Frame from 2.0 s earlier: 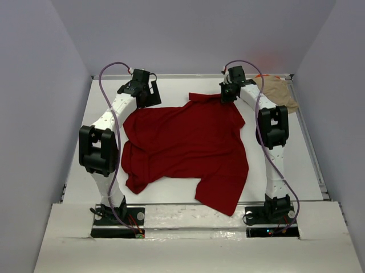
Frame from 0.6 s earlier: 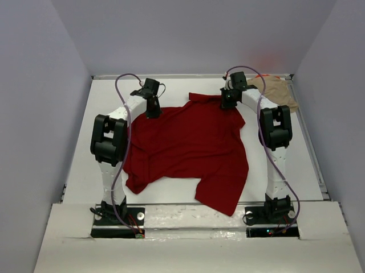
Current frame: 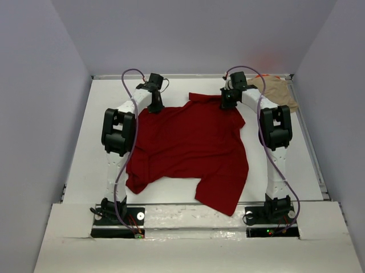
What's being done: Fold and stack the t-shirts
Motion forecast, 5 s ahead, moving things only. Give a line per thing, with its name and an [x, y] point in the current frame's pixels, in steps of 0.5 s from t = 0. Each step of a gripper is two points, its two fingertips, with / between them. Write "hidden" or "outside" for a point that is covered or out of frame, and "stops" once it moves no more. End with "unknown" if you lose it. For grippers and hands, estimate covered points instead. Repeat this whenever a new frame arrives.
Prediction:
robot's left gripper: [157, 113]/[157, 113] [160, 117]/[160, 117] [162, 122]/[162, 122] [159, 131]/[159, 131] [158, 123]/[158, 123] [156, 117]/[156, 117] [151, 115]/[159, 113] stops
robot's right gripper: [220, 108]/[220, 108] [220, 109]/[220, 109] [221, 115]/[221, 115] [224, 122]/[224, 122] [221, 99]/[226, 99] [221, 108]/[225, 108] [219, 113]/[221, 113] [219, 113]/[223, 114] [216, 112]/[219, 113] [215, 110]/[219, 110] [212, 110]/[214, 110]

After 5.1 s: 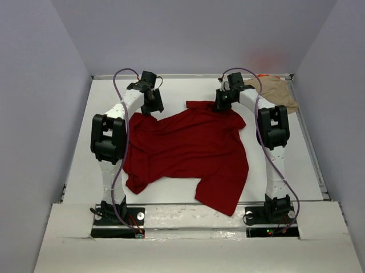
red t-shirt: [189, 148] [189, 148] [189, 146] [189, 146] [189, 146] [189, 146] [189, 146] [189, 145] [189, 144] [188, 143] [187, 140]
robot's left gripper: [151, 114]/[161, 112] [152, 113]/[161, 111] [156, 115]/[166, 113] [160, 116]/[170, 115] [158, 116]/[168, 114] [150, 117]/[150, 117] [149, 112]/[149, 112] [148, 122]/[148, 122] [150, 117]/[150, 117] [148, 114]/[148, 114] [147, 108]/[147, 108]
robot's right gripper: [213, 111]/[213, 111] [214, 109]/[214, 109] [215, 82]/[215, 82] [218, 92]/[227, 93] [222, 89]/[229, 89] [212, 110]/[212, 110] [214, 109]/[214, 109] [215, 105]/[215, 105] [215, 107]/[215, 107] [217, 109]/[217, 109] [216, 105]/[216, 105]

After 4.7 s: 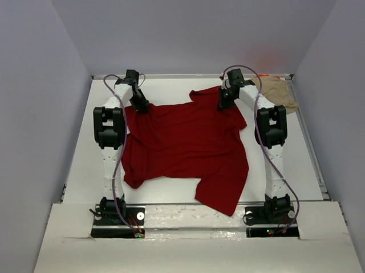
robot's left gripper: [147, 112]/[147, 112] [147, 105]/[147, 105] [144, 98]/[144, 98] [141, 92]/[147, 88] [140, 78]/[149, 75] [133, 127]/[133, 127] [142, 142]/[147, 142] [141, 164]/[144, 165] [138, 163]/[141, 164] [136, 152]/[136, 152] [122, 153]/[122, 153]
robot's right gripper: [217, 109]/[217, 109] [216, 102]/[216, 102] [221, 97]/[221, 97] [221, 89]/[223, 89] [205, 91]/[208, 90] [186, 136]/[187, 135] [198, 123]/[199, 123] [205, 114]/[207, 113] [207, 116]/[209, 115] [206, 118]/[207, 118] [205, 119]/[207, 119]

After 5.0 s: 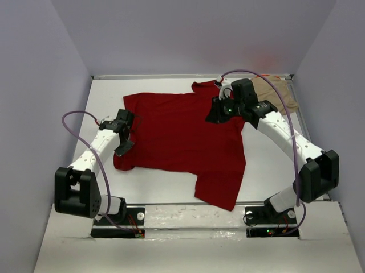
red t-shirt: [186, 135] [181, 135] stops
robot's left gripper: [122, 153]/[122, 153] [103, 151]/[103, 151] [113, 159]/[114, 158] [86, 137]/[95, 124] [98, 135]/[110, 124] [120, 131]/[132, 124] [130, 130]/[143, 125] [137, 129]/[150, 124] [135, 128]/[149, 124] [138, 130]/[152, 126] [139, 129]/[152, 125]
robot's right gripper: [205, 119]/[207, 119] [205, 120]/[206, 119] [205, 121]/[206, 120] [204, 125]/[210, 123] [219, 121]/[226, 121] [224, 126]/[224, 126] [229, 130]/[240, 133] [230, 137]/[237, 140] [234, 141]/[234, 141] [225, 131]/[225, 131] [224, 134]/[224, 134]

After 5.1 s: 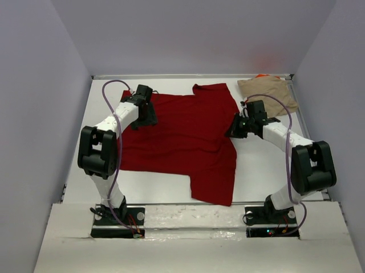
robot's left gripper: [139, 129]/[152, 125] [140, 129]/[153, 125] [140, 127]/[153, 124] [144, 124]/[159, 120] stops
robot's right gripper: [224, 135]/[225, 135] [224, 124]/[232, 125] [216, 146]/[216, 146] [200, 140]/[200, 140] [222, 135]/[222, 135] [232, 153]/[232, 153] [227, 164]/[227, 164] [211, 173]/[211, 173] [209, 173]/[209, 173] [215, 160]/[222, 160] [223, 143]/[223, 143]

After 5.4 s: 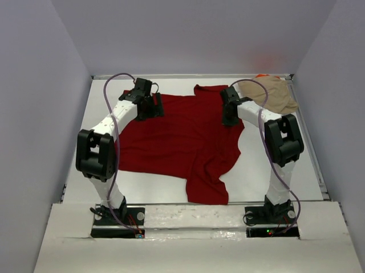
robot's left gripper: [146, 119]/[162, 116] [153, 107]/[168, 104] [156, 106]/[165, 103] [151, 109]/[157, 107] [151, 108]/[157, 106] [153, 109]/[158, 106] [152, 108]/[158, 105] [151, 107]/[157, 104] [148, 101]/[157, 97] [142, 98]/[152, 94] [134, 100]/[143, 96]
robot's right gripper: [229, 125]/[229, 125] [230, 114]/[230, 114] [226, 115]/[226, 115] [234, 115]/[234, 115] [233, 113]/[233, 113] [232, 112]/[232, 112] [233, 105]/[233, 105] [234, 100]/[235, 100] [225, 85]/[232, 85] [223, 99]/[229, 100] [223, 100]/[223, 100]

